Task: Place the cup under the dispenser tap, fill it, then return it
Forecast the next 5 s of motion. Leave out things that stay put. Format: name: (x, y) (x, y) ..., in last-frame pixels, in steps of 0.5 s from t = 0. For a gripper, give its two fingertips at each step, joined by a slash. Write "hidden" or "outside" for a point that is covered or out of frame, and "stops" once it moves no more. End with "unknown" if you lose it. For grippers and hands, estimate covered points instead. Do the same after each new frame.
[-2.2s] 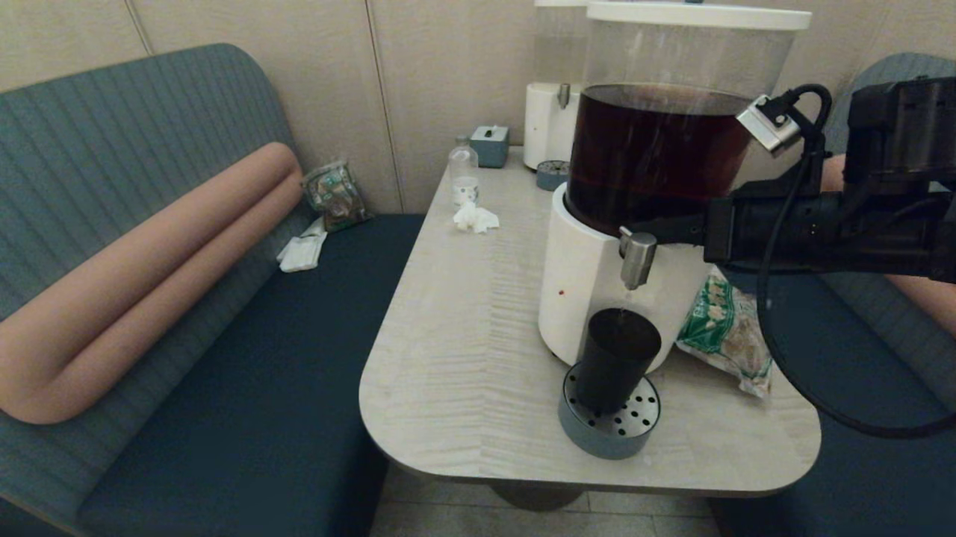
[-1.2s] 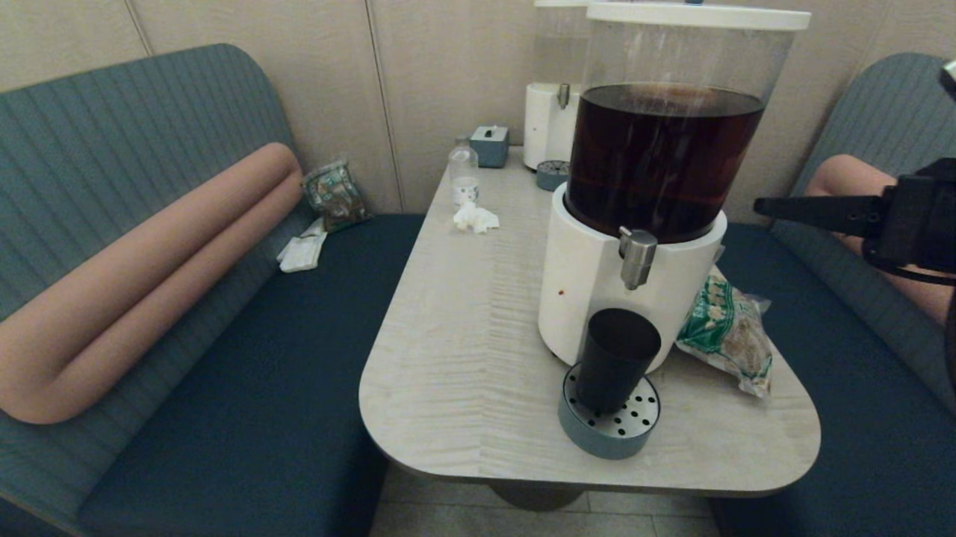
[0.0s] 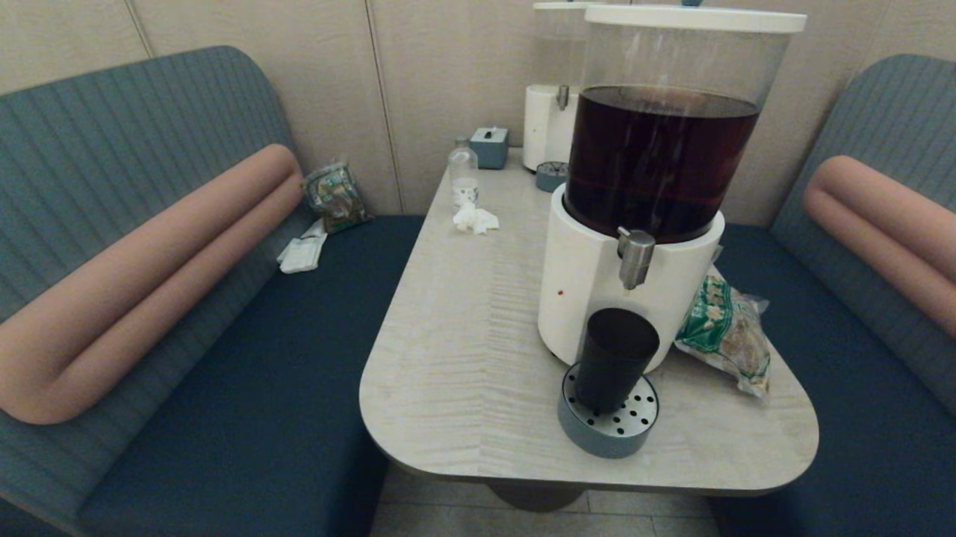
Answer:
robot's right gripper: outside outside (908, 65)/(910, 65) (710, 134)/(712, 134) (640, 174)/(642, 174) (613, 194)/(615, 194) (618, 211)/(620, 211) (612, 221)/(614, 221) (614, 229)/(616, 228) (623, 230)/(625, 229) (627, 227)/(629, 227)

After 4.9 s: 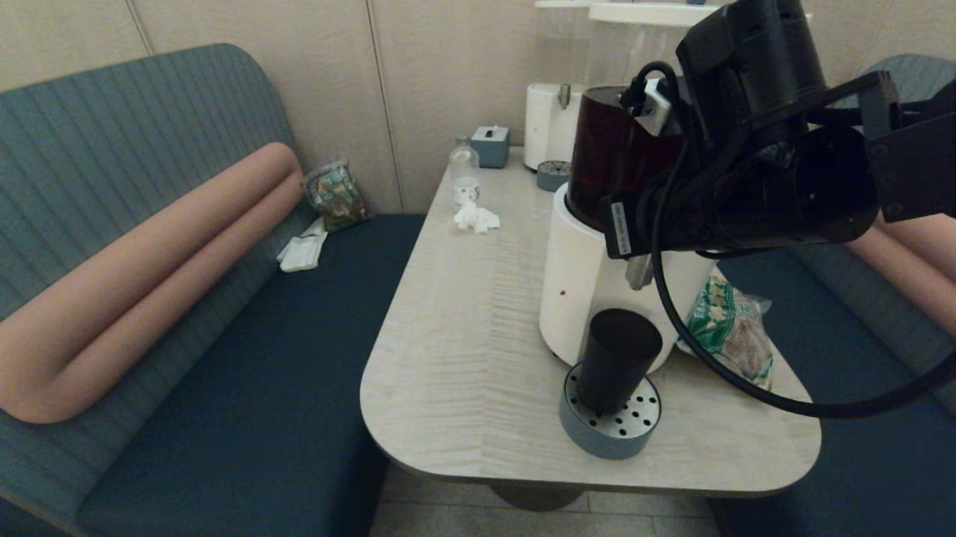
robot's right gripper: (626, 227)/(628, 227) (630, 226)/(631, 226) (629, 227)/(631, 226) (598, 205)/(600, 205) (599, 166)/(601, 166) outside outside outside outside outside outside

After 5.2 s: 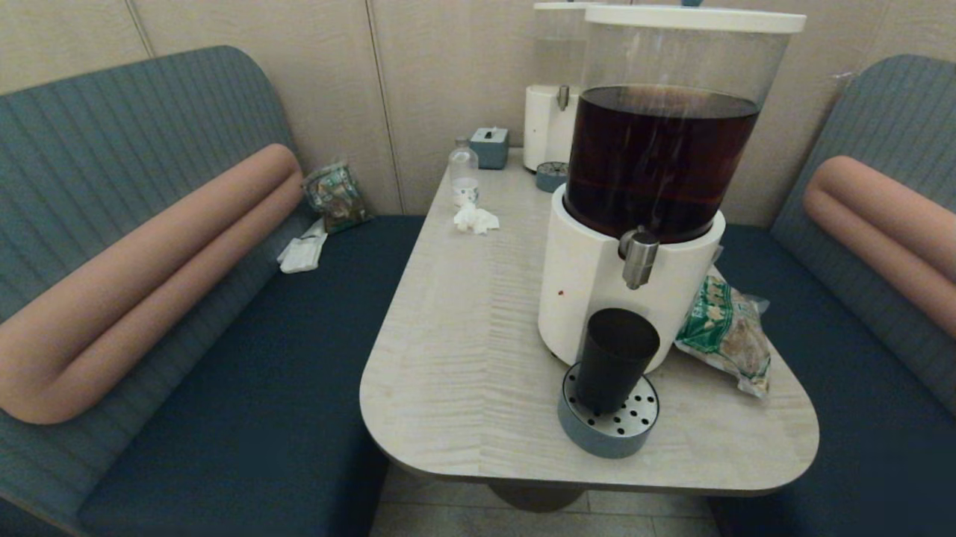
robot's left gripper: outside outside outside outside (245, 193)/(286, 254) (361, 252)/(375, 333) (475, 331)/(481, 413) (524, 356)/(538, 435) (551, 356)/(571, 430) (570, 358)/(593, 431) (581, 361)/(608, 434)

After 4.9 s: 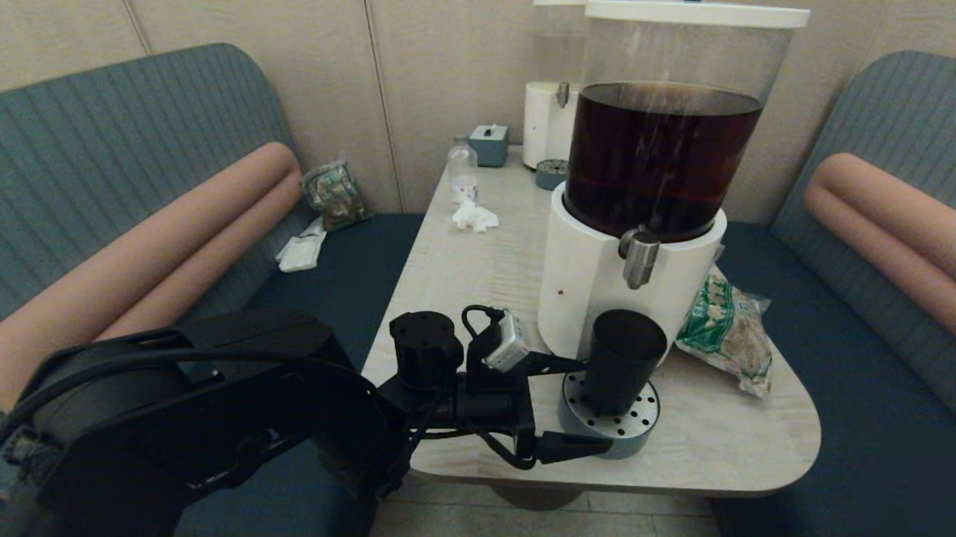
black cup: (623, 362) (623, 362) (623, 362) (623, 362) (623, 362) (623, 362) (623, 362) (623, 362) (622, 361) (619, 360) (602, 359)
robot's left gripper: (581, 362)/(607, 435) (579, 352)/(609, 419) (580, 336)/(616, 396) (587, 332)/(625, 390) (599, 330)/(640, 386) (601, 332)/(644, 387) (604, 331)/(648, 387) (605, 331)/(649, 387) (604, 328)/(647, 380) (616, 339)/(643, 371) (610, 342)/(638, 375)

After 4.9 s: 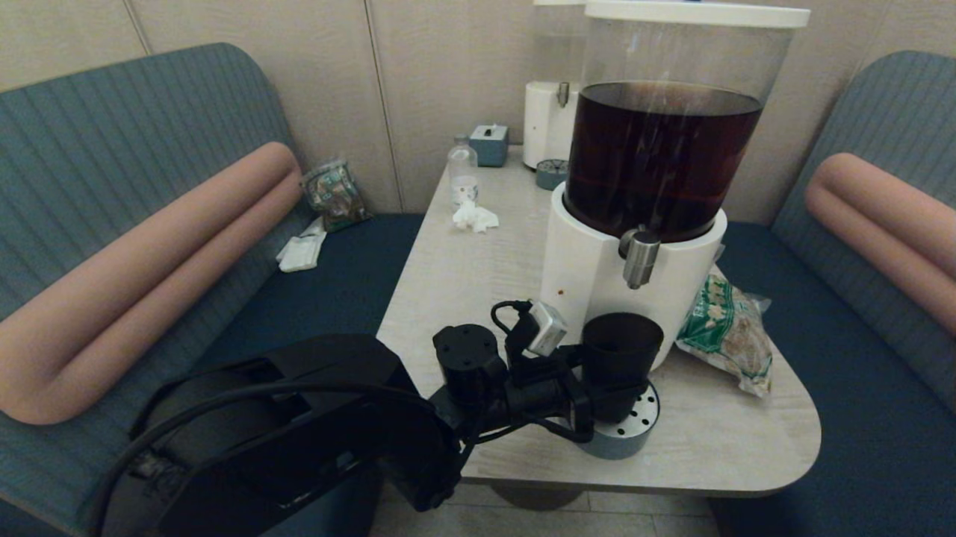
black cup: (617, 365) (559, 340) (502, 314) (462, 284) (444, 282) (438, 290) stops
robot's left gripper: (612, 344)/(640, 376) (579, 328)/(607, 359) (504, 299)/(529, 323) (452, 265)/(476, 282) (440, 270)/(462, 283) (435, 282)/(456, 294) (432, 286)/(455, 300) (427, 283)/(459, 302) (417, 297)/(452, 317) (403, 300)/(442, 321) (367, 293)/(393, 310)

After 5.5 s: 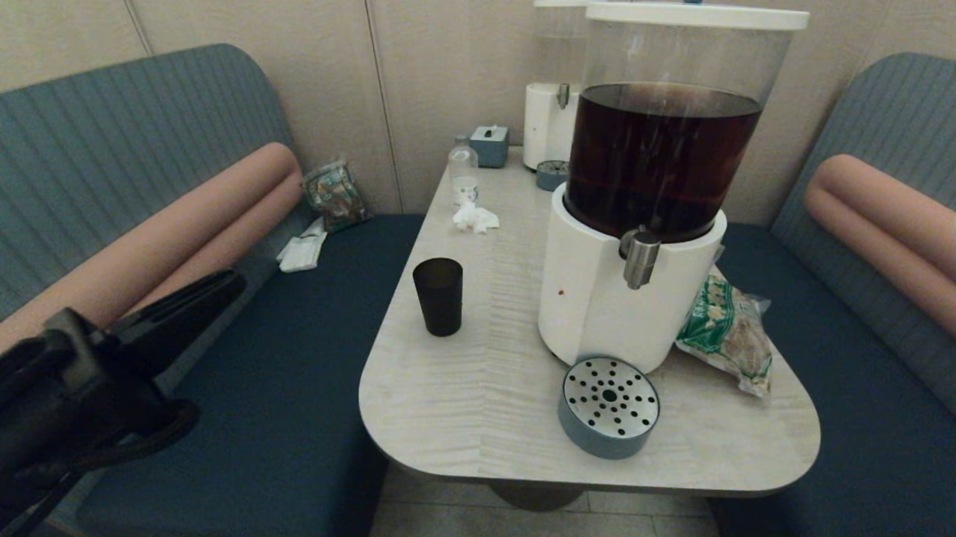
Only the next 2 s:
robot's left gripper: (224, 273)/(225, 273) (23, 324)/(24, 324) outside outside outside

